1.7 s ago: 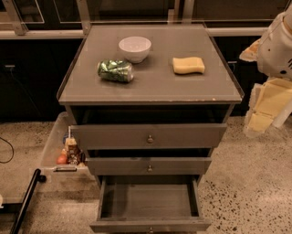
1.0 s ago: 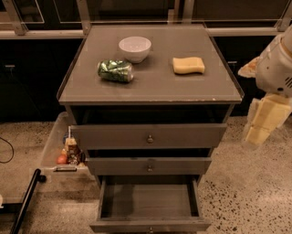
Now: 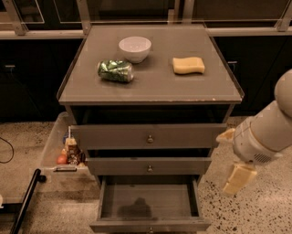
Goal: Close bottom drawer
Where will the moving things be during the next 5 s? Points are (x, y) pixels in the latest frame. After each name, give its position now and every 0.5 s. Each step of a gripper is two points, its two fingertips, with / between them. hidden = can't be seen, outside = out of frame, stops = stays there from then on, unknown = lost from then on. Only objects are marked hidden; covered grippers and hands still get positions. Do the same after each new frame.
robot gripper with yellow fingers: (217, 139)/(227, 193) (214, 164)/(218, 187) (212, 178)/(214, 187) (210, 191)/(212, 197) (205, 205)/(206, 209) (202, 208)/(203, 212) (199, 212)/(200, 216) (197, 214)/(198, 218) (194, 215)/(195, 218) (189, 213)/(190, 217) (188, 213)/(188, 217)

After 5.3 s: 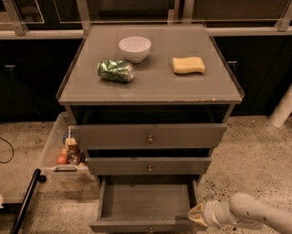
gray wooden drawer with small knob: (150, 202) (150, 202) (150, 202) (150, 202) (150, 202) (150, 202) (150, 202) (150, 202) (150, 200) (150, 198) (150, 195)
robot gripper with yellow fingers: (188, 213)/(189, 217) (188, 213)/(188, 217) (186, 216)/(186, 219) (183, 219)/(183, 222) (180, 223)/(180, 226) (177, 226)/(177, 229) (174, 230)/(175, 232) (175, 229)/(175, 232) (175, 226)/(176, 232) (174, 222)/(176, 232) (173, 218)/(174, 232)

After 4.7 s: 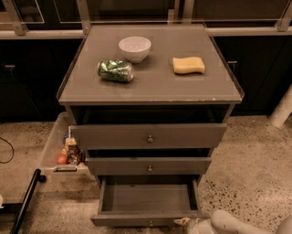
gray wooden drawer with small knob: (150, 197) (150, 194) (150, 192) (150, 190) (150, 189) (150, 189) (150, 187) (150, 185) (150, 182) stops
robot gripper with yellow fingers: (174, 221)/(176, 232) (172, 216)/(173, 232) (171, 214)/(172, 228) (171, 212)/(171, 221) (170, 211)/(171, 214) (170, 211)/(170, 214) (171, 208)/(171, 213) (172, 203)/(172, 209) (175, 199)/(175, 202) (174, 198)/(175, 205) (175, 196)/(175, 212)

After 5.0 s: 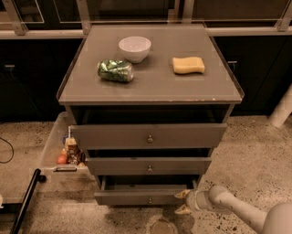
gray wooden drawer with small knob: (150, 180) (149, 178) (149, 176) (149, 175) (149, 174) stops
robot gripper with yellow fingers: (175, 196)/(175, 212) (174, 194)/(175, 211) (174, 192)/(174, 210) (173, 194)/(173, 205) (174, 192)/(174, 197) (175, 188)/(175, 191) (176, 191)/(177, 194) (177, 194)/(177, 200) (177, 187)/(178, 208) (179, 180)/(180, 216) (179, 178)/(182, 218)

